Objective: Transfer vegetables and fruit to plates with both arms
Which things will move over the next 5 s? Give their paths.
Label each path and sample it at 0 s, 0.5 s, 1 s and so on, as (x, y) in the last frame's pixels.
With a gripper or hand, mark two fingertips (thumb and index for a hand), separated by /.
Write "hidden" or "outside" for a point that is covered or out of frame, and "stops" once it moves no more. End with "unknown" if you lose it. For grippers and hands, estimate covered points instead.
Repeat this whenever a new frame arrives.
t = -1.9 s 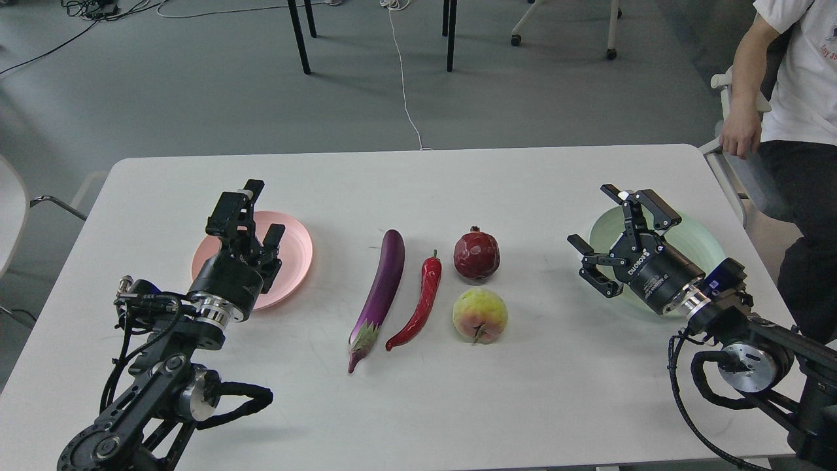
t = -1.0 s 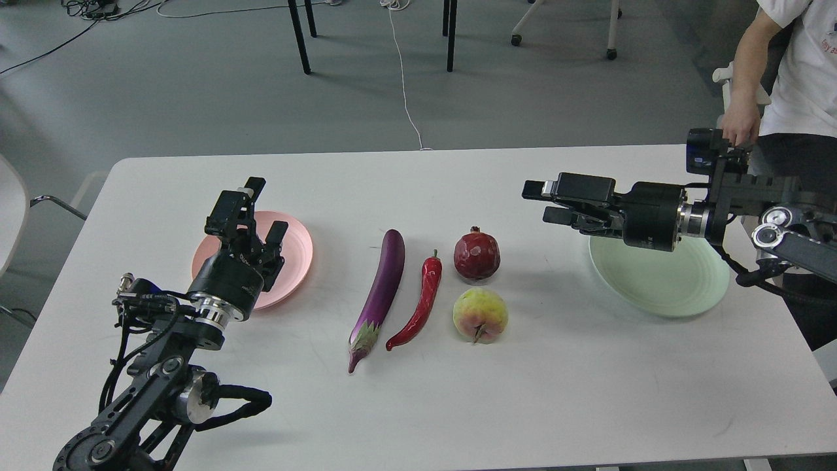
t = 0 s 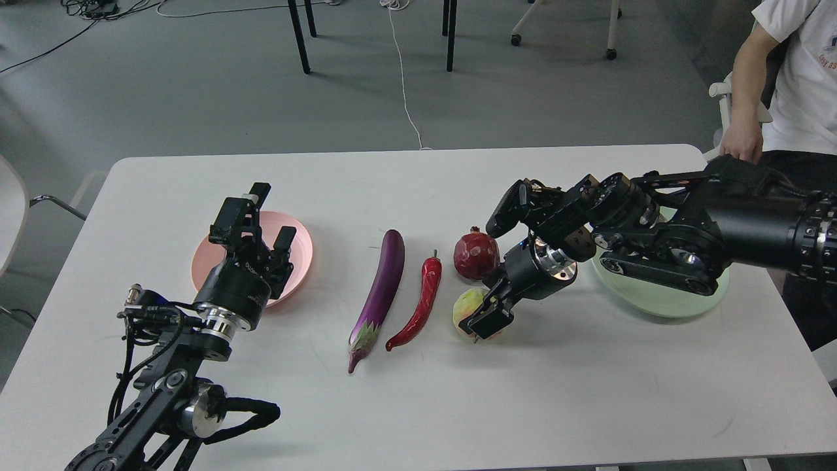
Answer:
yellow-green peach: (480, 315) (482, 283) (484, 250) (623, 245) (659, 264) (655, 271) stops
robot's right gripper: (463, 328)/(485, 289) (465, 335)/(477, 312) (469, 274)/(481, 256) (624, 248)/(640, 231) (648, 277)/(667, 260) (642, 287)/(675, 257) (584, 212)/(615, 178) (501, 244)/(527, 209) (475, 272)/(499, 237) (460, 270)/(484, 234) (476, 264)/(484, 252)

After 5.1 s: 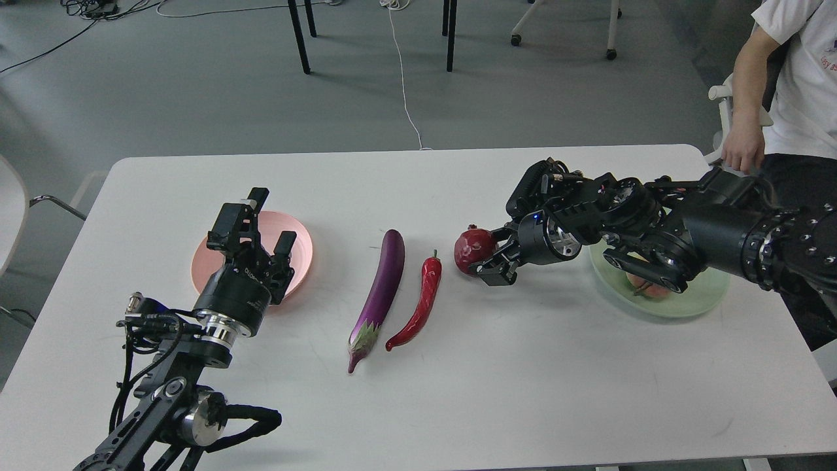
dark red pomegranate: (477, 251) (541, 195) (612, 199) (646, 217) (679, 234) stops
purple eggplant: (378, 298) (378, 298) (378, 298) (378, 298) (378, 298) (378, 298) (378, 298) (378, 298) (378, 298) (379, 297) (352, 280)
robot's left gripper: (268, 190)/(297, 230) (268, 190)/(297, 230) (273, 191)/(301, 231) (274, 190)/(303, 230) (275, 190)/(304, 230) (294, 181)/(303, 215) (391, 270)/(356, 239) (411, 265)/(371, 243) (406, 280)/(367, 258) (394, 281)/(385, 276) (408, 258)/(404, 256)
robot's right gripper: (476, 264)/(484, 253) (547, 205)/(556, 192) (658, 223)/(672, 208) (662, 244)/(696, 209) (598, 158)/(638, 140) (612, 105)/(596, 155) (643, 130)/(611, 179) (652, 131)/(621, 180) (653, 136)/(623, 184) (646, 146)/(619, 194) (647, 150)/(621, 198)

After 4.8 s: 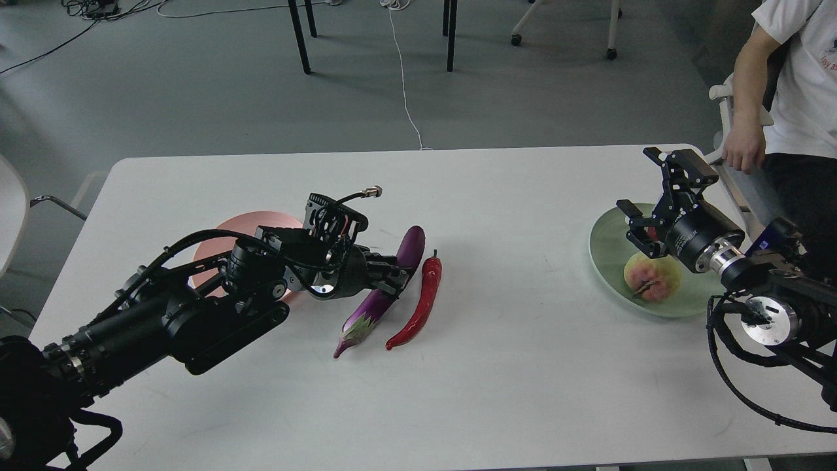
purple eggplant: (383, 292) (303, 262) (245, 258) (228, 263) (240, 270) stops
red chili pepper: (421, 304) (421, 304) (421, 304) (421, 304) (421, 304) (421, 304) (421, 304) (421, 304) (423, 304) (426, 285) (347, 250)
human hand: (761, 161)/(747, 171) (761, 161)/(747, 171) (761, 161)/(747, 171) (761, 161)/(747, 171) (761, 161)/(747, 171) (761, 161)/(747, 171) (801, 135)/(791, 149) outside outside outside outside
robot's left gripper: (400, 273)/(397, 271) (355, 214)/(350, 211) (266, 239)/(260, 236) (257, 249)/(225, 235) (310, 219)/(268, 197) (439, 270)/(396, 247) (460, 297)/(417, 276) (454, 294)/(411, 273) (457, 295)/(431, 281) (443, 287)/(439, 285) (375, 210)/(370, 206)
robot's right gripper: (647, 149)/(620, 198) (641, 155)/(616, 202) (636, 160)/(611, 207) (632, 169)/(609, 216) (635, 165)/(610, 212) (633, 164)/(609, 211) (634, 169)/(610, 216) (634, 172)/(610, 218) (637, 172)/(613, 218) (636, 172)/(612, 219) (631, 174)/(608, 221)

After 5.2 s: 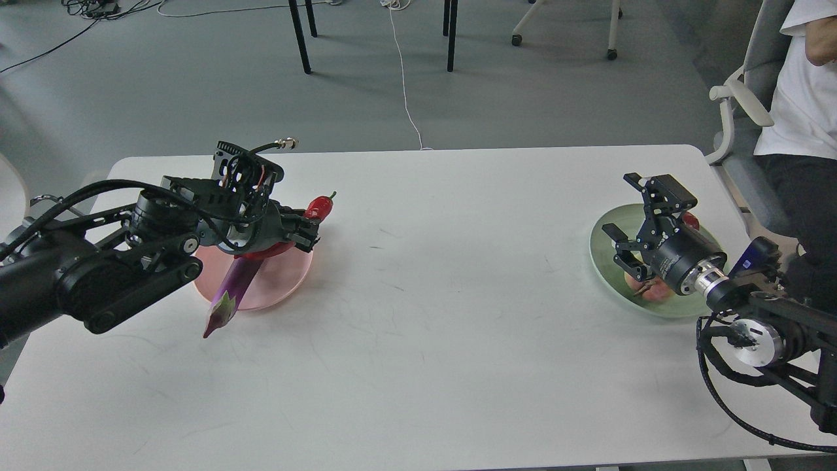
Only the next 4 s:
red chili pepper: (289, 234) (278, 250) (268, 251) (261, 259) (274, 268) stops
human hand: outside outside (760, 148)/(746, 155) (771, 158)/(759, 165) stops
robot's left gripper: (313, 226)/(307, 223) (301, 241)/(295, 238) (288, 238)/(282, 236) (281, 243)/(271, 242) (300, 247)/(251, 241) (333, 221)/(285, 217) (364, 121)/(351, 161) (293, 150)/(313, 194) unknown
robot's right gripper: (627, 176)/(605, 222) (625, 177)/(603, 224) (625, 181)/(604, 227) (624, 181)/(603, 227) (624, 181)/(603, 227) (628, 179)/(606, 225) (644, 130)/(612, 178) (593, 107)/(558, 156) unknown

